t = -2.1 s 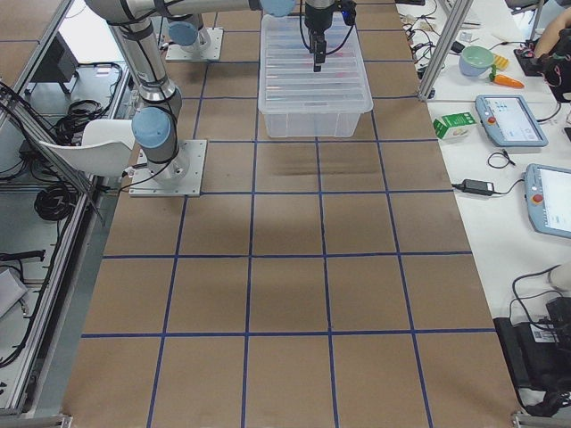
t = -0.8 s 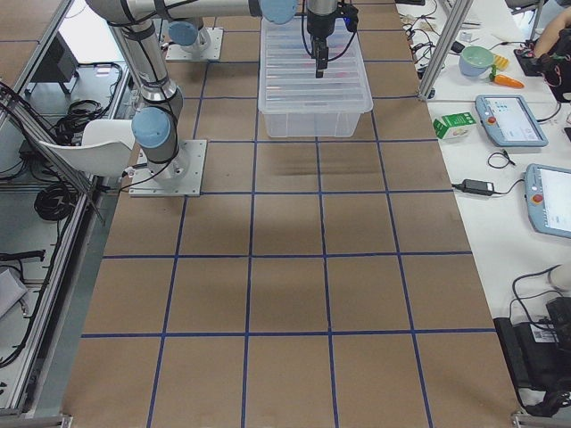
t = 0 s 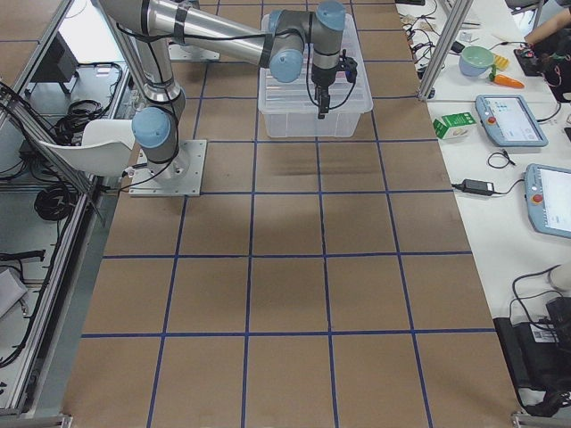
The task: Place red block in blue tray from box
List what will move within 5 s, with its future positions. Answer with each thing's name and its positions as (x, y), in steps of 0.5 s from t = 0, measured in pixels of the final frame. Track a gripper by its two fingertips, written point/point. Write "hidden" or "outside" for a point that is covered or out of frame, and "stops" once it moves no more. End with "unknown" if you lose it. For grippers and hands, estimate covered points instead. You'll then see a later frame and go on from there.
clear plastic box lid: (314, 61) (314, 65) (315, 70) (315, 77) (315, 87) (315, 92) (315, 95) stops
robot's left gripper: outside outside outside outside outside outside outside outside/(302, 4) (308, 13)/(305, 24) (311, 25)/(307, 36) (310, 38)/(307, 46)
robot's right gripper: (318, 105)/(321, 123) (320, 108)/(323, 126) (324, 117)/(327, 136) (325, 128)/(328, 148) (324, 140)/(328, 160) (324, 147)/(326, 169) (324, 153)/(326, 174) (326, 145)/(329, 167) (318, 107)/(320, 129) (315, 72)/(315, 92) (312, 58)/(311, 76)

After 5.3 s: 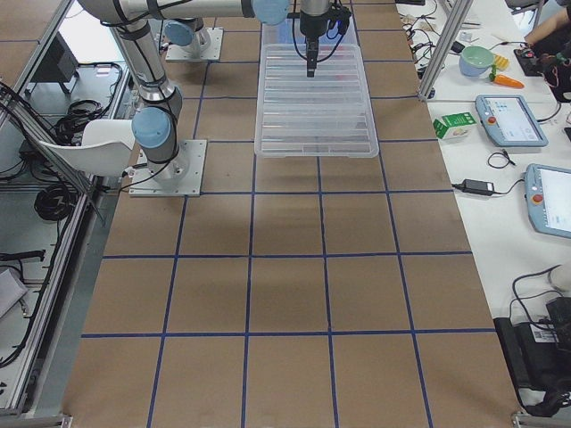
robot's left gripper: (311, 43)/(307, 51) (308, 51)/(305, 59) (308, 54)/(305, 62) (309, 57)/(307, 61) (313, 39)/(312, 43) (318, 1)/(317, 5) outside (313, 4)/(314, 7) (309, 17)/(310, 20) (306, 24)/(306, 27) (305, 26)/(306, 29)
robot's right gripper: (312, 58)/(311, 76) (314, 58)/(314, 76) (314, 58)/(314, 76) (314, 58)/(314, 76) (314, 58)/(314, 76) (316, 60)/(317, 78) (320, 73)/(321, 93) (317, 97)/(324, 119) (310, 123)/(317, 148) (310, 154)/(316, 178) (311, 163)/(315, 187)

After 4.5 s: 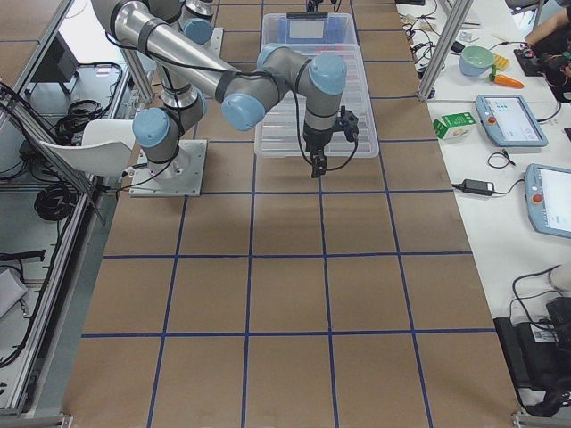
clear plastic box lid: (315, 98) (315, 98) (315, 97) (316, 87) (315, 74) (314, 64) stops
robot's left gripper: (306, 24)/(307, 27) (305, 26)/(306, 29) (306, 23)/(308, 30) (309, 6)/(311, 14) outside outside outside outside stops
robot's right gripper: (310, 151)/(316, 176) (311, 164)/(315, 188) (313, 159)/(316, 182) (315, 148)/(318, 170) (320, 129)/(322, 149) (323, 115)/(325, 134) (322, 109)/(324, 128) (326, 106)/(329, 125) (327, 84)/(330, 103) (315, 65)/(317, 84) (313, 47)/(314, 65)

